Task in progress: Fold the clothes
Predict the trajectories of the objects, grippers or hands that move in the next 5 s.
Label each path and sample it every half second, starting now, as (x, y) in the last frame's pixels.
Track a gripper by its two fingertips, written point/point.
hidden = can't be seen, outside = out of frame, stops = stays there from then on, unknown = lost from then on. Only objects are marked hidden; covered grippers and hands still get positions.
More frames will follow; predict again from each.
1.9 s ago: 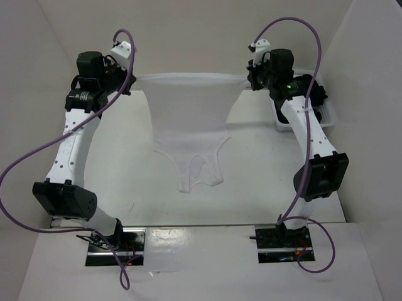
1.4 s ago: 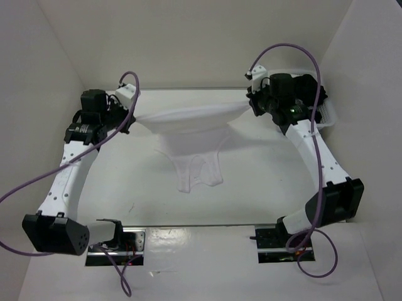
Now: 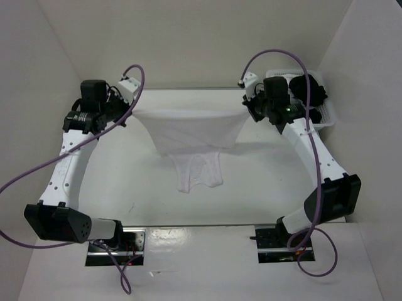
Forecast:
white tank top: (193, 139) (191, 125) (189, 118) (189, 120) (188, 119) (187, 119) (186, 120) (184, 123) (186, 131) (194, 142) (200, 150)
robot's left gripper: (131, 113)/(131, 113) (131, 83)/(131, 83) (131, 77)/(131, 77) (132, 83)/(132, 83) (132, 84)/(132, 84) (131, 84)/(131, 84) (130, 87)/(130, 87) (129, 87)/(129, 87) (129, 106)/(129, 106) (131, 136)/(131, 136) (131, 145)/(131, 145)
robot's right gripper: (250, 110)/(250, 110) (244, 90)/(244, 90) (243, 72)/(243, 72) (242, 77)/(242, 77) (237, 72)/(237, 72) (234, 67)/(234, 67) (228, 67)/(228, 67) (228, 73)/(228, 73) (237, 87)/(237, 87) (243, 107)/(243, 107) (247, 136)/(247, 136)

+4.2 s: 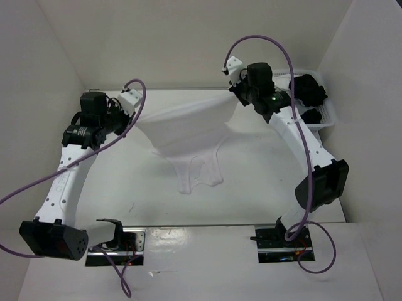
white tank top: (190, 136) (196, 145) (202, 153) (207, 161) stops
robot's left gripper: (131, 121)/(131, 121) (131, 140)/(131, 140) (132, 152)/(132, 152) (130, 166)/(131, 167) (131, 161)/(132, 162) (151, 148)/(151, 148) (176, 164)/(176, 164) (187, 157)/(190, 161) (192, 167)/(195, 171) (195, 167)/(199, 171) (196, 170)/(199, 174)
robot's right gripper: (240, 92)/(240, 92) (245, 120)/(245, 120) (247, 147)/(247, 147) (251, 158)/(251, 157) (249, 179)/(255, 160) (236, 164)/(247, 148) (244, 162)/(258, 148) (256, 160)/(272, 148) (262, 158)/(278, 147) stops

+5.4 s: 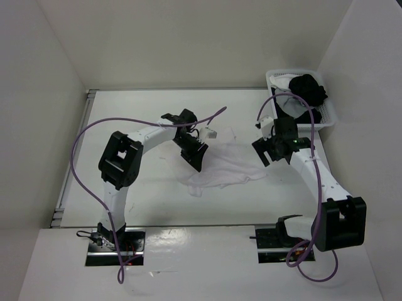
robot's left gripper: (197, 168)/(201, 171) (198, 169)/(201, 172) (199, 171)/(200, 171) (194, 169)/(194, 169) (183, 163)/(183, 163) (182, 165)/(182, 165) (181, 166)/(181, 166) (180, 165)/(180, 165) (180, 166)/(180, 166) (179, 166)/(179, 166) (169, 152)/(169, 152)
robot's right gripper: (264, 159)/(281, 149) (265, 160)/(281, 150) (265, 160)/(282, 150) (268, 162)/(279, 153) (265, 169)/(271, 163) (265, 174)/(270, 167) (258, 179)/(262, 171) (257, 183)/(260, 176) (256, 184)/(259, 179) (257, 182)/(257, 182) (254, 149)/(254, 149)

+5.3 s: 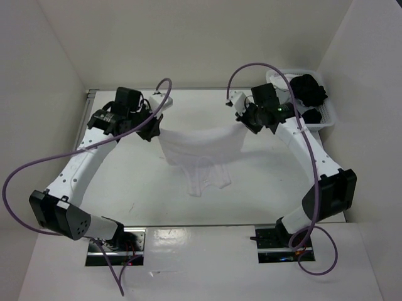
white tank top: (202, 153) (198, 144) (195, 134) (191, 125) (190, 128) (189, 132) (188, 137) (189, 139) (190, 142) (191, 145) (192, 148)
robot's left gripper: (160, 134)/(160, 134) (146, 108)/(146, 108) (139, 100)/(139, 100) (138, 93)/(138, 93) (136, 90)/(136, 90) (134, 96)/(134, 96) (134, 110)/(134, 110) (136, 111)/(136, 111) (139, 130)/(139, 130) (139, 132)/(139, 132) (141, 141)/(141, 141)
robot's right gripper: (248, 126)/(248, 126) (239, 92)/(239, 92) (236, 78)/(236, 78) (237, 66)/(237, 66) (234, 71)/(234, 71) (233, 76)/(233, 76) (233, 97)/(233, 97) (235, 88)/(235, 88) (236, 93)/(236, 93) (241, 102)/(241, 102) (242, 108)/(242, 108)

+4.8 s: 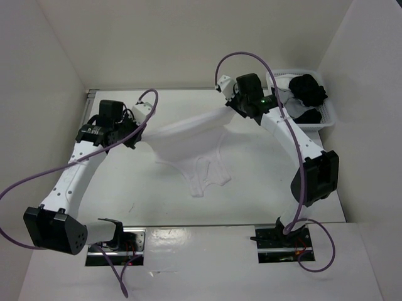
white tank top: (192, 147) (192, 150) (193, 153) (195, 155) (196, 157) (197, 158) (198, 159) (200, 160) stops
robot's left gripper: (141, 138)/(141, 138) (141, 143)/(141, 143) (144, 148)/(144, 148) (144, 152)/(144, 152) (144, 154)/(144, 154) (146, 161)/(146, 161) (151, 167)/(151, 167) (159, 174)/(159, 174) (163, 179)/(163, 180) (163, 171)/(163, 171) (155, 158)/(155, 158)
robot's right gripper: (242, 106)/(242, 106) (243, 111)/(243, 111) (246, 116)/(246, 116) (244, 125)/(244, 125) (246, 126)/(246, 126) (248, 136)/(248, 136) (251, 143)/(251, 143) (253, 145)/(253, 145) (253, 151)/(254, 150) (252, 154)/(253, 150) (233, 143)/(237, 137)

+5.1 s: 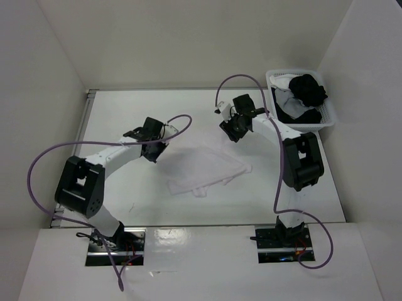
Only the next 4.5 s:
white tank top: (201, 162) (201, 162) (200, 158) (202, 148) (208, 139) stops
robot's left gripper: (154, 157)/(154, 157) (153, 150)/(153, 150) (156, 148)/(156, 148) (161, 134)/(161, 134) (164, 122)/(164, 122) (159, 123)/(165, 126) (167, 155)/(171, 158) (174, 154)/(178, 156) (175, 156)/(177, 157) (176, 160)/(176, 160)
robot's right gripper: (230, 140)/(236, 134) (224, 133)/(230, 127) (222, 134)/(226, 130) (226, 130)/(226, 130) (234, 119)/(234, 119) (237, 117)/(246, 110) (252, 149)/(262, 142) stops

